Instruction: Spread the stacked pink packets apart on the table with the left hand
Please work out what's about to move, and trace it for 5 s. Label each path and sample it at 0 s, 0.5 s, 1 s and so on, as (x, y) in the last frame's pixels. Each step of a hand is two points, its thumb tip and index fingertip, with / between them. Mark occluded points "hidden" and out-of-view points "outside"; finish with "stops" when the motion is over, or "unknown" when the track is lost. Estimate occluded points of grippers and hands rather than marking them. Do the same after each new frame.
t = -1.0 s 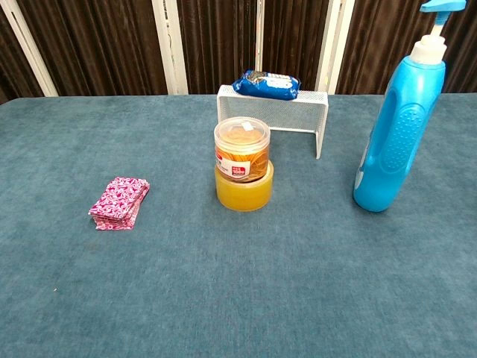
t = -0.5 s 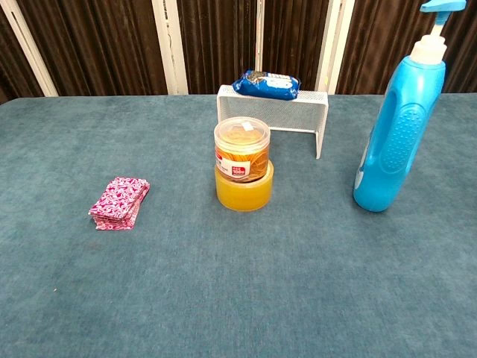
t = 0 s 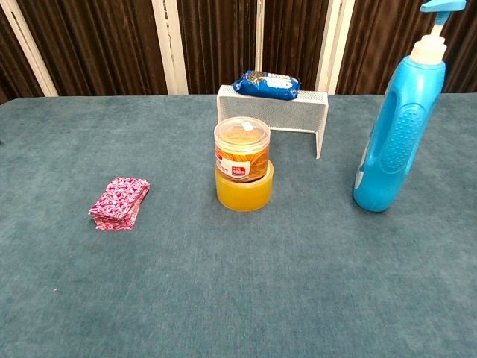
pink patterned packet: (118, 198) (118, 198) (118, 198) (121, 193) (104, 178) (61, 191) (57, 206) (56, 213) stops
pink patterned packet: (121, 201) (121, 201) (121, 201) (125, 198) (129, 194) (129, 194) (129, 194) (129, 194) (130, 195) (131, 194) (145, 198)
left five-fingered robot hand: outside (57, 225)/(103, 160) (95, 220)/(132, 164) (105, 214)/(132, 172) (88, 200)/(116, 158) (46, 212)/(78, 166) (54, 216)/(89, 159) (88, 216)/(121, 159) (115, 217)/(143, 168) (120, 217)/(145, 174) (132, 222)/(162, 177)

